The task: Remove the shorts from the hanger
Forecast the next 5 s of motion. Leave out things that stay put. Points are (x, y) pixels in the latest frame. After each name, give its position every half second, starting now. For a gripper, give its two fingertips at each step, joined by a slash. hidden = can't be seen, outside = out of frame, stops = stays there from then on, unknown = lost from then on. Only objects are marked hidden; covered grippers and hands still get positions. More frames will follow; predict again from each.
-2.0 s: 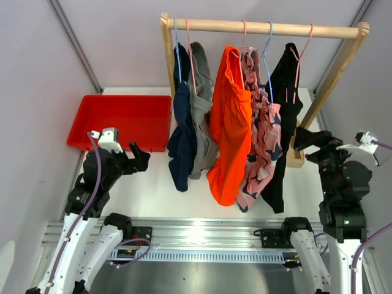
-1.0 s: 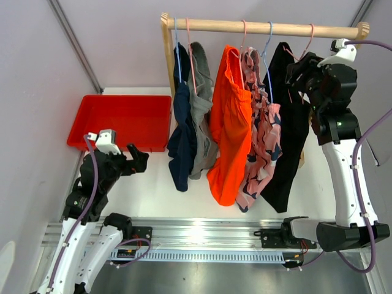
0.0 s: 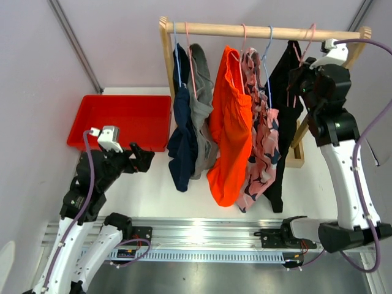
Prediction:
black shorts: (282, 124) (291, 144) (295, 151) (296, 153) (296, 153) (285, 168) (281, 177) (272, 183) (275, 188) (270, 200) (256, 203)
pink shark-print shorts: (258, 133) (259, 133) (259, 133) (259, 132) (259, 132) (258, 133) (257, 133) (259, 126) (265, 123) (258, 132) (252, 133)
pink wire hanger: (299, 66) (321, 98) (324, 110) (325, 113) (325, 116) (318, 136) (310, 141) (313, 163) (322, 151) (321, 134) (309, 88)
robot's left gripper: (133, 151)/(154, 152) (203, 121)/(224, 139) (270, 176)/(285, 204) (285, 176)/(302, 201) (295, 189)/(295, 189) (266, 234)/(266, 234) (272, 230)/(272, 230) (283, 164)/(283, 164) (263, 183)/(263, 183) (250, 238)/(250, 238) (232, 240)/(232, 240)
robot's right gripper: (292, 72)/(292, 72) (325, 96)/(325, 96) (319, 113)/(319, 113) (319, 117)/(319, 117) (318, 120)/(318, 120) (313, 122)/(313, 122) (305, 126)/(305, 126) (301, 151)/(301, 151) (314, 140)/(314, 140) (310, 121)/(310, 121) (302, 83)/(302, 83)

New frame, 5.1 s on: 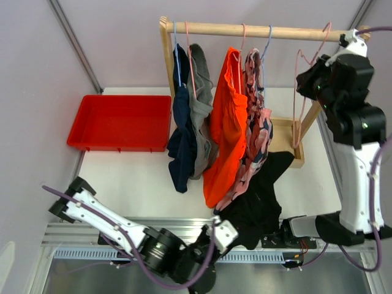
black shorts: (254, 203) (243, 206) (216, 200) (186, 193) (148, 141) (120, 98) (126, 109) (131, 119) stops
pink shark-print shorts: (252, 133) (245, 127) (245, 128) (246, 130) (246, 130) (246, 130) (246, 130) (246, 130) (246, 131) (249, 130) (262, 117)
pink wire hanger: (307, 83) (298, 65) (301, 71) (308, 76) (307, 78) (305, 77) (304, 77) (304, 76) (309, 75) (305, 75) (310, 75)
blue wire hanger: (263, 67) (259, 58) (260, 62) (261, 66) (261, 67) (261, 67) (261, 67) (261, 67) (260, 67) (259, 67) (286, 63)
pink wire hanger: (239, 61) (238, 53) (238, 57) (238, 60) stops
pink wire hanger: (191, 61) (193, 52) (192, 56) (191, 60) stops
blue wire hanger: (178, 55) (179, 46) (179, 50) (178, 54) stops
robot's left gripper: (228, 238)/(228, 238) (207, 227)/(207, 227) (204, 213)/(204, 213) (179, 140)/(179, 140) (94, 69)/(94, 69) (89, 24)/(89, 24) (100, 48)/(103, 47) (104, 94)/(128, 88) (110, 132)/(133, 127) (127, 129)/(151, 131) (213, 124)/(233, 149)
robot's right gripper: (301, 77)/(301, 77) (294, 61)/(294, 62) (297, 77)/(313, 86) (306, 99)/(329, 112) (307, 115)/(330, 127) (298, 119)/(320, 130) (299, 119)/(322, 129) (283, 89)/(301, 91) (245, 74)/(258, 76) (255, 75)/(255, 75) (283, 69)/(283, 69)

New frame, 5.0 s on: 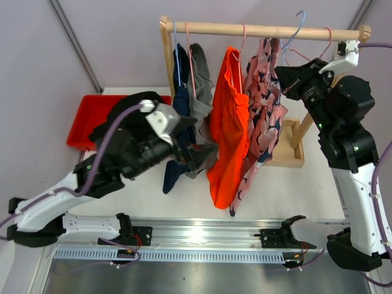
pink shark-print shorts: (262, 116) (270, 126) (272, 128) (265, 141) (261, 153) (253, 167) (245, 174) (219, 178) (146, 174) (103, 153) (116, 119)
orange shorts: (228, 129) (230, 129) (230, 128) (229, 128) (228, 129) (226, 130) (223, 129) (224, 112) (222, 117) (221, 127) (224, 127)
pink wire hanger: (309, 75) (314, 78) (312, 78) (311, 78) (310, 76) (309, 74) (308, 72) (312, 74) (301, 76) (310, 73) (309, 74)
blue wire hanger: (284, 61) (305, 78) (306, 88) (296, 105) (297, 127) (298, 114) (282, 71) (287, 73) (280, 75) (286, 75) (285, 75)
robot's left gripper: (200, 120)/(220, 143) (268, 149)/(284, 175) (281, 154)/(281, 154) (257, 203)/(257, 203) (271, 162)/(271, 162) (257, 186)/(257, 186) (233, 228)/(233, 228) (209, 193)/(209, 193) (116, 90)/(116, 90) (97, 77)/(97, 77) (41, 27)/(41, 27)
robot's right gripper: (279, 67)/(279, 67) (297, 82)/(297, 82) (301, 88)/(301, 88) (295, 92)/(295, 92) (299, 120)/(299, 120) (303, 99)/(303, 99) (285, 61)/(285, 61) (277, 84)/(299, 94) (294, 107)/(317, 117) (284, 112)/(307, 121) (284, 114)/(308, 123)

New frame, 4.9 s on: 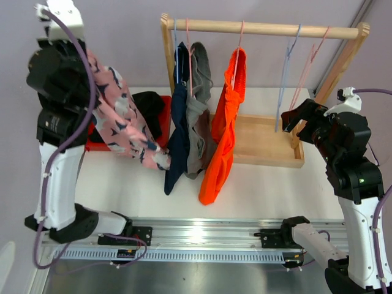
pink shark-print shorts: (116, 116) (116, 124) (117, 128) stops
orange shorts: (224, 127) (226, 126) (228, 126) (227, 126) (225, 127) (231, 124) (240, 123) (244, 129) (246, 130) (250, 131) (243, 145)
grey shorts: (200, 113) (200, 113) (200, 113) (200, 113) (200, 113) (200, 113) (205, 106) (202, 107) (202, 109) stops
pink wire hanger: (236, 59) (237, 59) (237, 59) (237, 59) (235, 59) (232, 61) (254, 56) (260, 66) (266, 72) (270, 89) (273, 107)
robot's left gripper: (57, 38)/(57, 38) (75, 47)/(75, 47) (85, 86)/(107, 78) (97, 112)/(122, 106) (105, 121)/(130, 117) (132, 113)/(156, 117) (221, 130)/(240, 149) (248, 145)/(266, 167) (262, 156)/(262, 156) (248, 186)/(248, 186) (246, 190)/(246, 190)
robot's right gripper: (284, 114)/(308, 122) (274, 123)/(296, 126) (260, 90)/(279, 83) (222, 73)/(241, 70) (224, 72)/(231, 71) (228, 73)/(228, 73) (250, 71)/(250, 71) (256, 81)/(256, 81) (261, 83)/(261, 83) (268, 83)/(268, 83) (271, 91)/(271, 91)

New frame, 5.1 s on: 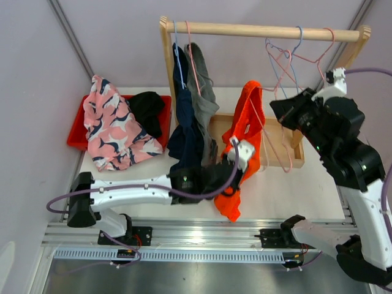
orange shorts: (241, 149) (236, 153) (229, 170) (193, 161) (139, 129) (112, 119) (64, 116) (85, 119) (107, 122) (113, 121) (112, 122)
grey shorts: (202, 111) (201, 110) (200, 109) (194, 106) (185, 109) (184, 109) (181, 111) (181, 111) (181, 111) (182, 111) (192, 104)
navy shorts: (184, 126) (184, 126) (184, 123) (178, 113) (168, 110) (167, 110) (165, 111) stops
blue wire hanger: (289, 75) (285, 76) (285, 75) (285, 74) (286, 72) (287, 72) (286, 72) (284, 72) (281, 72) (287, 69) (284, 73)
pink wire hanger: (274, 111) (279, 90) (261, 76) (264, 76) (256, 72) (260, 72) (256, 73) (257, 72) (258, 71) (257, 71) (259, 74)
pink wire hanger: (194, 59) (194, 59) (194, 59) (189, 61) (187, 67) (187, 67) (188, 67) (188, 67) (188, 67) (188, 67) (189, 62)
robot's left gripper: (245, 167)/(245, 167) (236, 147)/(236, 147) (211, 173)/(211, 173) (174, 125)/(174, 125) (93, 73)/(93, 73) (46, 33)/(46, 33) (28, 22)/(28, 22) (82, 56)/(104, 51) (94, 106)/(120, 100) (108, 143)/(132, 138) (111, 141)/(134, 138)
robot's right gripper: (274, 102)/(274, 102) (279, 84)/(279, 84) (260, 70)/(260, 70) (263, 84)/(285, 93) (266, 101)/(288, 109) (260, 110)/(281, 118) (254, 117)/(274, 124) (235, 120)/(254, 122) (190, 79)/(209, 76) (166, 73)/(184, 73) (170, 77)/(170, 77)

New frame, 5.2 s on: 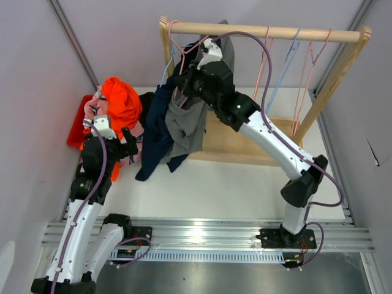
grey shorts: (196, 101) (212, 105) (228, 110) (228, 122) (221, 137) (215, 152) (213, 161) (212, 166) (203, 167) (159, 164) (112, 152)
navy shorts: (167, 115) (171, 115) (175, 114) (176, 114) (176, 114) (176, 114) (176, 114) (176, 114) (176, 112) (175, 110) (172, 115)
pink wire hanger: (260, 76) (263, 77) (266, 78) (268, 78) (271, 78) stops
pink wire hanger: (190, 60) (212, 63) (234, 65) (239, 74) (239, 87) (239, 100) (259, 86) (264, 71) (250, 71) (251, 75) (243, 72)
robot's left gripper: (111, 141)/(134, 137) (107, 117)/(133, 116) (191, 133)/(206, 152) (217, 135)/(233, 151) (223, 163)/(223, 163) (215, 199)/(215, 199) (218, 147)/(218, 147) (220, 171)/(220, 171) (201, 164)/(201, 164) (138, 140)/(138, 140) (61, 92)/(61, 92)
robot's right gripper: (176, 80)/(176, 80) (208, 79)/(208, 79) (224, 85)/(224, 85) (235, 91)/(235, 91) (238, 92)/(238, 92) (245, 92)/(245, 92) (267, 92)/(267, 92) (270, 58)/(270, 58) (253, 78)/(253, 78) (257, 86)/(277, 97) (254, 96)/(274, 107)

